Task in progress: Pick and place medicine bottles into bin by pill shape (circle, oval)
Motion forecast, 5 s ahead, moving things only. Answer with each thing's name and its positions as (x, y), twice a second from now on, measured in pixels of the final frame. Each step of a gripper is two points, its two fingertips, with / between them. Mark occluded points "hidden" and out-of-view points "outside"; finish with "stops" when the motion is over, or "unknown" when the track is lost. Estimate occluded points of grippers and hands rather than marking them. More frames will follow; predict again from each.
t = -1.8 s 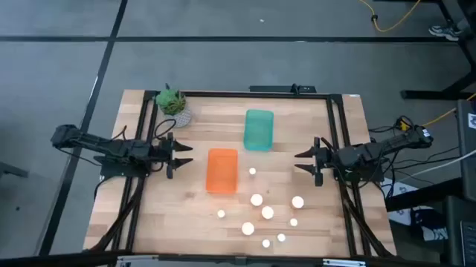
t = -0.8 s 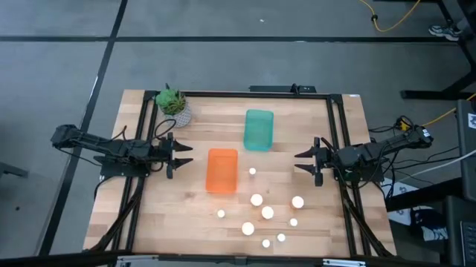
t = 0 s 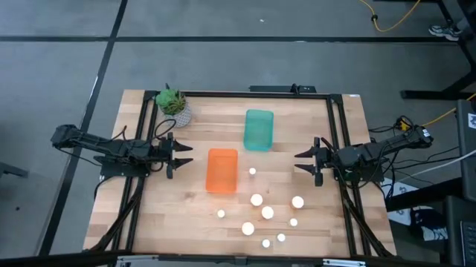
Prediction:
robot's left gripper: (193, 150)/(193, 160) (193, 150)/(193, 160) (193, 150)/(193, 159) (191, 139)/(193, 148) (188, 132)/(192, 141) (189, 134)/(192, 142) (191, 139)/(191, 148) (203, 139)/(205, 150) (208, 133)/(210, 144) (218, 146)/(219, 156) (221, 161)/(220, 171)
robot's right gripper: (295, 165)/(295, 156) (295, 163)/(295, 155) (300, 152)/(299, 143) (303, 150)/(303, 142) (302, 148)/(303, 140) (303, 139)/(307, 132) (296, 142)/(299, 134) (286, 147)/(290, 139) (286, 147)/(289, 139) (290, 159)/(294, 153) (293, 176)/(295, 169)

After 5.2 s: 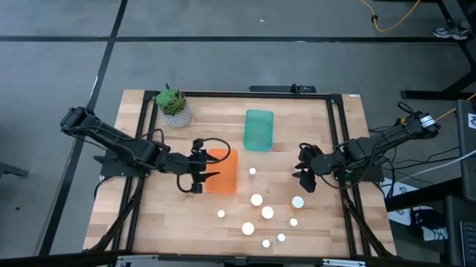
robot's left gripper: (220, 162)/(220, 173) (219, 155)/(221, 166) (221, 166)/(221, 176) (226, 181)/(224, 193) (242, 186)/(241, 197) (242, 180)/(243, 191) (239, 177)/(240, 188) (232, 187)/(232, 199) (219, 193)/(218, 204) (208, 204)/(208, 215) (213, 202)/(213, 212)
robot's right gripper: (293, 175)/(296, 168) (293, 170)/(296, 162) (293, 171)/(296, 163) (293, 171)/(296, 164) (296, 179)/(298, 172) (299, 180)/(299, 172) (299, 180)/(300, 172) (301, 182)/(303, 175) stops

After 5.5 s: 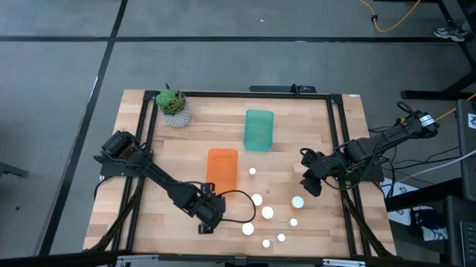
robot's left gripper: (216, 206)/(216, 216) (221, 209)/(220, 219) (223, 209)/(222, 219) (223, 208)/(223, 218) (223, 209)/(223, 216) (230, 209)/(229, 214) (235, 188)/(233, 193) (222, 155)/(222, 160) (222, 150)/(222, 155) (228, 155)/(228, 160) (229, 159)/(229, 164)

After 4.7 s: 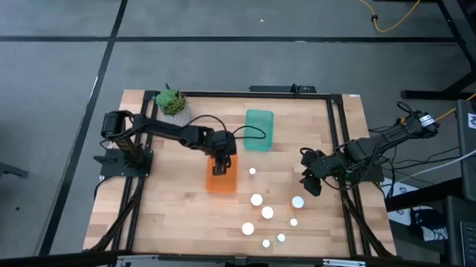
robot's left gripper: (229, 157)/(229, 161) (229, 160)/(229, 165) (229, 158)/(229, 165) (234, 157)/(234, 164) (231, 158)/(231, 166) (232, 166)/(231, 174) (247, 170)/(247, 179) (258, 176)/(257, 185) (256, 172)/(256, 180) (255, 168)/(255, 176) (255, 168)/(255, 176)

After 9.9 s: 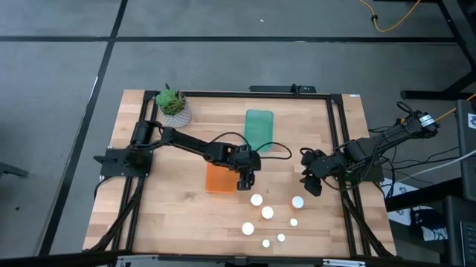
robot's left gripper: (254, 168)/(254, 176) (254, 169)/(254, 174) (249, 161)/(249, 166) (218, 164)/(218, 170) (219, 157)/(219, 161) (220, 157)/(221, 162) (222, 157)/(223, 161) (221, 157)/(223, 164) (222, 155)/(223, 163) (223, 156)/(225, 164) (221, 178)/(221, 187)

